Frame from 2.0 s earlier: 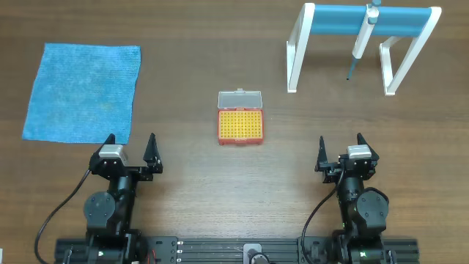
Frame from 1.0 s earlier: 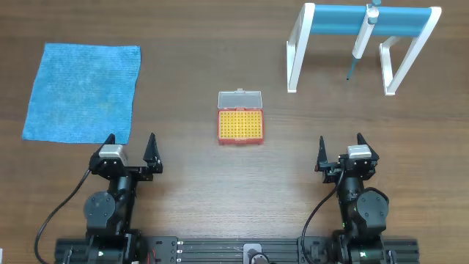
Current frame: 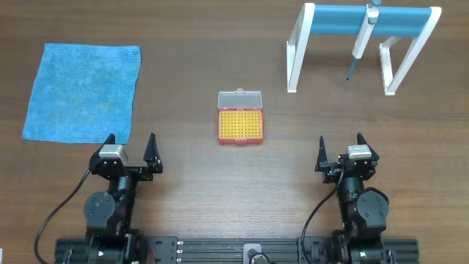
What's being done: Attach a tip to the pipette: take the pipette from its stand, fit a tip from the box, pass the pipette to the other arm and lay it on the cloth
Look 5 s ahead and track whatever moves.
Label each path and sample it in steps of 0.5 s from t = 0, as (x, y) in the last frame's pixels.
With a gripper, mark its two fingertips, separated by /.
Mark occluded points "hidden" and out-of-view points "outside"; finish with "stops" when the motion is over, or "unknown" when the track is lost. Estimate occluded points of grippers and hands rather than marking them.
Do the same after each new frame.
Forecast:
white and blue pipette: (364, 36) (364, 36) (364, 36) (364, 36) (364, 36) (364, 36) (364, 36) (338, 37) (293, 38) (263, 73) (250, 97)
right gripper: (322, 136)/(359, 133) (322, 136)/(359, 133) (322, 136)/(359, 133) (323, 136)/(361, 133) (329, 117)/(367, 116) (336, 49)/(369, 49) (346, 43)/(369, 44) (325, 43)/(343, 43) (283, 47)/(302, 45) (255, 81)/(271, 78) (242, 103)/(257, 100)

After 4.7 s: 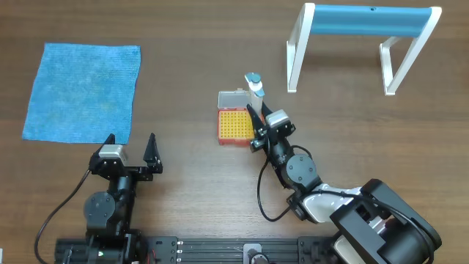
white and blue pipette: (256, 99) (246, 95) (236, 91) (233, 92) (232, 90) (233, 89) (234, 87) (234, 88) (233, 89) (227, 83) (223, 85)
right gripper: (248, 105)/(262, 102) (238, 101)/(253, 98) (229, 98)/(244, 94) (226, 99)/(240, 95) (226, 98)/(240, 93) (227, 97)/(241, 92) (228, 95)/(242, 92) (228, 96)/(242, 92) (228, 97)/(240, 92) (222, 92)/(235, 86) (215, 96)/(230, 92)

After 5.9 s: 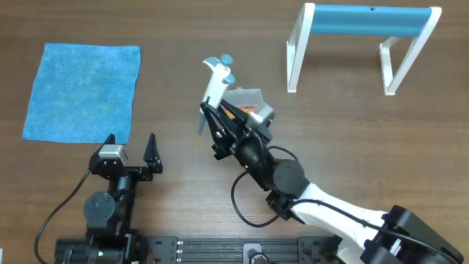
white and blue pipette: (215, 89) (207, 100) (200, 111) (191, 142) (189, 150) (180, 146) (137, 129) (101, 114) (48, 50) (75, 72) (92, 88)
yellow pipette tip: (199, 137) (200, 159) (201, 181) (217, 210) (219, 216) (212, 206) (184, 178) (134, 167) (51, 116) hidden hidden
left gripper: (112, 134)/(152, 133) (133, 136)/(158, 135) (155, 139)/(163, 136) (183, 136)/(187, 147) (197, 131)/(199, 138) (185, 127)/(188, 130) (132, 112)/(140, 112) (95, 100)/(106, 99) (41, 38)/(55, 38) (70, 62)/(84, 65) (87, 78)/(101, 80)
right gripper: (202, 105)/(221, 101) (198, 115)/(209, 111) (195, 125)/(198, 122) (191, 156)/(194, 152) (191, 163)/(195, 156) (206, 150)/(208, 144) (241, 122)/(243, 119) (234, 120)/(236, 118) (218, 137)/(220, 134) (203, 152)/(205, 149) (203, 150)/(205, 147)

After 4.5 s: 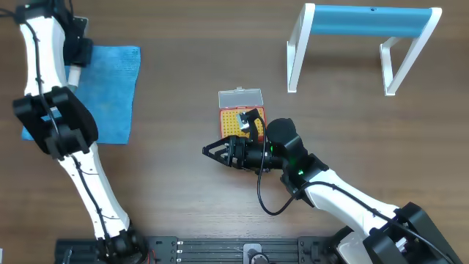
white and blue pipette: (75, 72) (92, 88) (95, 89) (99, 90) (103, 92) stops
left gripper: (70, 62)/(84, 65) (87, 78)/(101, 80) (96, 103)/(118, 103) (104, 128)/(136, 125) (112, 153)/(153, 148) (123, 159)/(162, 158) (133, 166)/(170, 167) (135, 156)/(171, 161) (131, 136)/(168, 144) (130, 132)/(167, 141) (130, 132)/(167, 141)
right gripper: (203, 152)/(205, 149) (203, 150)/(205, 147) (234, 156)/(245, 153) (266, 162)/(285, 159) (298, 168)/(325, 165) (308, 162)/(338, 160) (318, 156)/(351, 155) (324, 157)/(357, 156) (326, 163)/(359, 162) (331, 143)/(363, 144) (327, 134)/(358, 135)

